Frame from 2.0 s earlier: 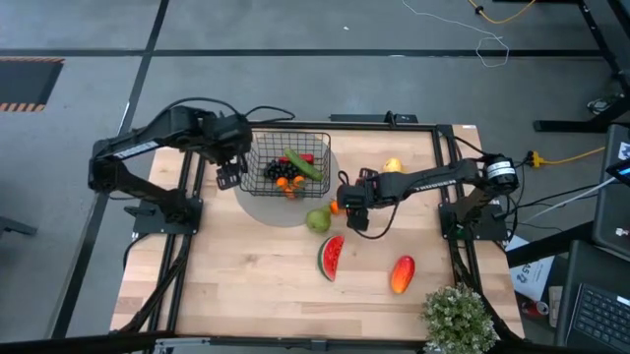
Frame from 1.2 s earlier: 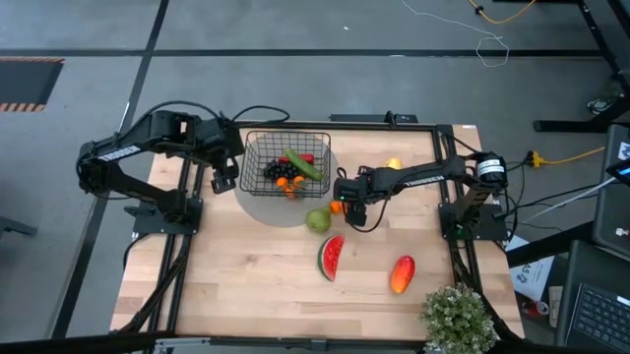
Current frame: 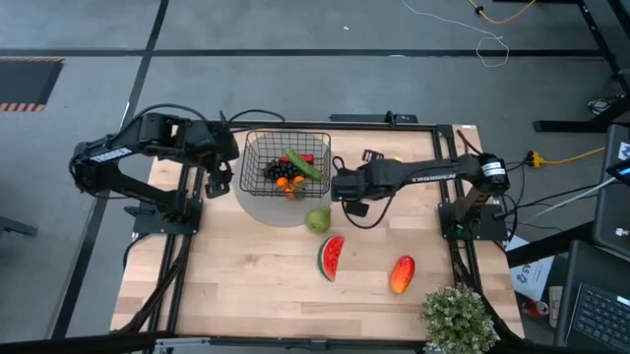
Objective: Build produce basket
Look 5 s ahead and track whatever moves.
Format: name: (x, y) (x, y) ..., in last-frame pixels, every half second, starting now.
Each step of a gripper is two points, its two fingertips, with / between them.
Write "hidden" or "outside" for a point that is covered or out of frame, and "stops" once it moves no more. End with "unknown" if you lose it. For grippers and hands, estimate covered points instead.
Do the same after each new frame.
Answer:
pair of orange tangerines: hidden (319, 166) (301, 155) (301, 159) (309, 187) stops
yellow pear: (394, 168) hidden hidden (394, 168) (394, 168) (394, 168) hidden hidden hidden (367, 165) (367, 167)
pink-red dragon fruit: hidden (375, 181) (375, 181) (375, 181) (375, 181) (375, 181) (375, 181) (375, 181) (375, 181) (366, 182) (359, 183)
robot's left gripper: (231, 157)/(234, 174) (224, 161)/(227, 178) (242, 176)/(244, 191) (253, 199)/(255, 213) (255, 211)/(255, 224) stops
robot's right gripper: (359, 180)/(359, 180) (327, 159)/(327, 159) (303, 150)/(303, 150) (302, 148)/(302, 147) (303, 149)/(305, 142) (359, 176)/(361, 171) (385, 160)/(389, 155) (404, 159)/(409, 158) (409, 163)/(415, 163) (384, 177)/(389, 176) (367, 169)/(372, 169)

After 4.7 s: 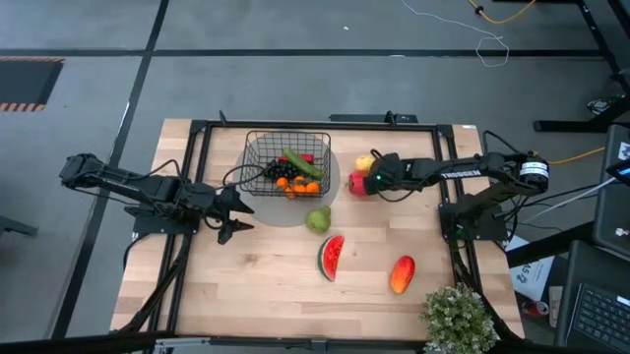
yellow pear: (367, 165) (367, 169) (367, 172) (369, 183) (382, 209) (391, 216) hidden hidden hidden hidden (358, 198)
pink-red dragon fruit: (359, 183) (359, 184) (358, 184) (353, 196) (350, 209) (350, 209) (350, 209) (350, 209) (346, 207) (342, 205) (340, 204)
robot's right gripper: (380, 181)/(385, 180) (355, 166)/(360, 165) (374, 139)/(379, 139) (365, 164)/(369, 163) (365, 180)/(369, 178) (385, 181)/(390, 179) (393, 231)/(398, 228) (409, 216)/(413, 213) (393, 201)/(397, 198) (376, 220)/(380, 217) (375, 196)/(380, 193)

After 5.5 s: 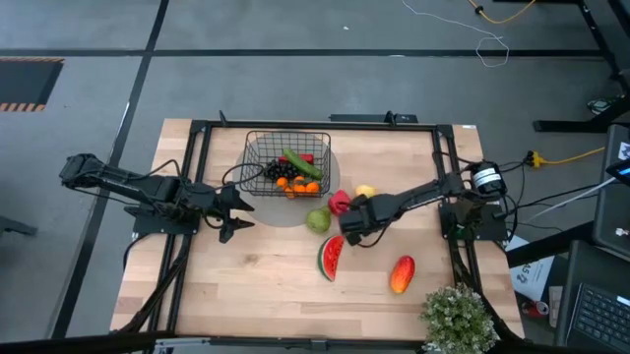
robot's right gripper: (366, 226)/(371, 223) (356, 218)/(360, 216) (366, 219)/(370, 216) (372, 218)/(376, 215) (381, 211)/(386, 207) (409, 212)/(415, 209) (390, 223)/(394, 221) (370, 208)/(374, 206) stops

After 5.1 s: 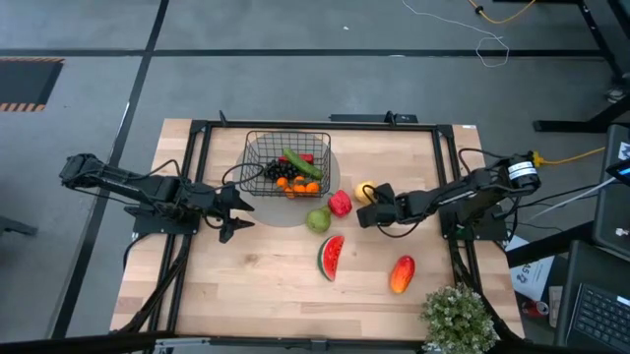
yellow pear: (366, 193) (361, 195) (359, 171) (335, 171) (310, 170) (304, 168) stops
robot's right gripper: (370, 209)/(376, 207) (373, 210)/(374, 210) (378, 180)/(378, 180) (334, 157)/(334, 157) (313, 151)/(316, 147) (315, 155)/(322, 146) (342, 193)/(348, 184) (335, 199)/(341, 191) (331, 200)/(336, 191) (335, 203)/(341, 195) (357, 215)/(363, 207)

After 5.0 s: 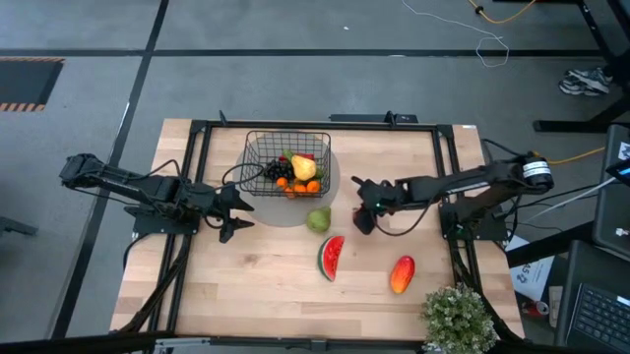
pink-red dragon fruit: hidden (366, 220) (365, 220) (361, 215) (358, 209) (358, 208) (355, 204) (345, 191) stops
robot's right gripper: (356, 214)/(361, 206) (348, 226)/(351, 217) (369, 245)/(376, 237) (373, 208)/(381, 201) (360, 199)/(369, 192) (351, 240)/(355, 231) (364, 214)/(371, 207) (365, 194)/(374, 188) (356, 208)/(364, 202) (353, 206)/(361, 200) (350, 205)/(357, 200)

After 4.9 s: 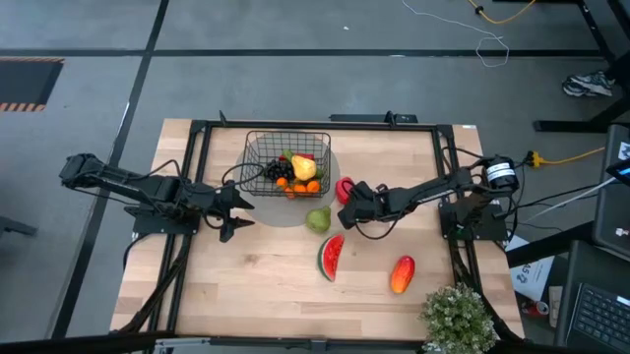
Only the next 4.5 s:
pink-red dragon fruit: (345, 191) (344, 172) (321, 153) (291, 145) (266, 162) (263, 176) (264, 183) stops
robot's left gripper: (255, 209)/(255, 223) (255, 209)/(255, 223) (255, 209)/(255, 223) (255, 209)/(255, 223) (255, 209)/(255, 223) (256, 209)/(256, 223) (261, 206)/(263, 218) (275, 211)/(278, 222) (296, 218)/(300, 229) (299, 214)/(307, 225)
robot's right gripper: (350, 205)/(358, 200) (353, 204)/(353, 204) (323, 174)/(323, 174) (300, 159)/(301, 158) (285, 171)/(290, 162) (335, 228)/(336, 217) (389, 221)/(392, 208) (387, 215)/(394, 205) (363, 217)/(369, 208) (362, 209)/(369, 201)

